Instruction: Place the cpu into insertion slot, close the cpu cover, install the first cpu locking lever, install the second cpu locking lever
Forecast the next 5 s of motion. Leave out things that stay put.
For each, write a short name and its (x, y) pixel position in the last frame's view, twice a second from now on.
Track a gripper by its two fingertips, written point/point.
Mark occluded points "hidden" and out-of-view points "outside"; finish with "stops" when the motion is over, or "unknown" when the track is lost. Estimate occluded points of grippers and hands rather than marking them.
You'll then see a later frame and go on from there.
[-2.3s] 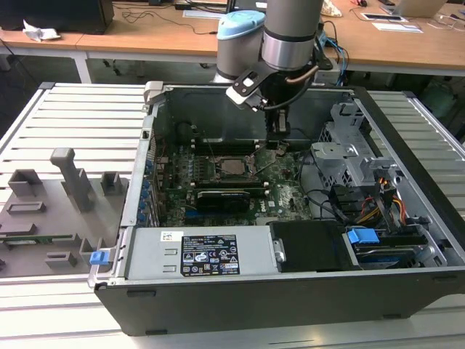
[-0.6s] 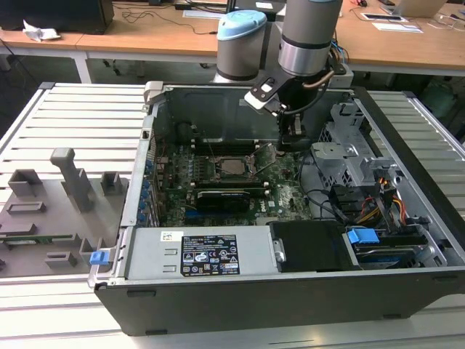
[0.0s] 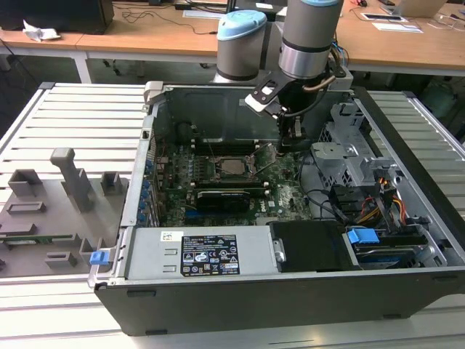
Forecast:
metal cpu locking lever: (261, 149) (257, 149) (254, 148) (250, 148) (248, 148) (246, 148) (243, 149) (240, 150) (238, 152) (236, 154) (235, 156)
gripper: (283, 153)/(283, 153) (276, 153)/(276, 153) (267, 153)/(267, 153) (259, 153)/(259, 153) (255, 155)/(255, 154) (249, 155)/(249, 155) (245, 159)/(245, 159) (241, 160)/(241, 160) (235, 161)/(235, 161) (228, 164)/(228, 164) (224, 165)/(224, 165)

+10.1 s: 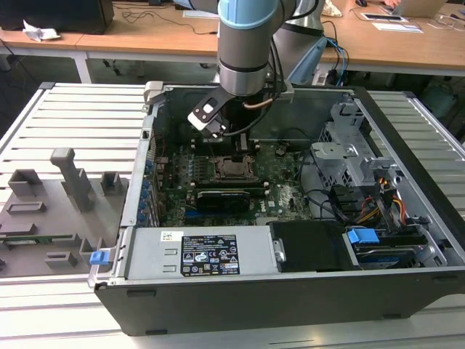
gripper: (237, 162)/(237, 162) (237, 161)/(237, 161) (237, 158)/(237, 158) (239, 149)/(238, 149) stops

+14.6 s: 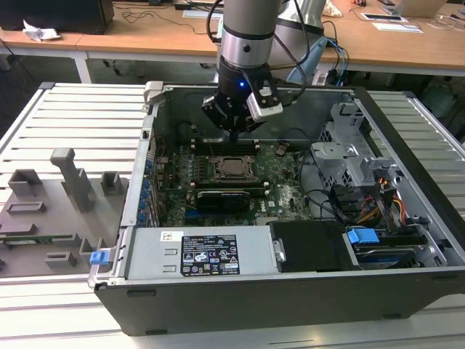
gripper: (231, 146)/(231, 146) (227, 146)/(227, 146) (224, 146)/(224, 146) (223, 146)/(222, 146) (221, 146)/(221, 146) (219, 146)/(219, 146) (215, 147)/(215, 147) (209, 147)/(209, 147) (205, 147)/(204, 147) (204, 147)/(203, 147) (200, 144)/(199, 144)

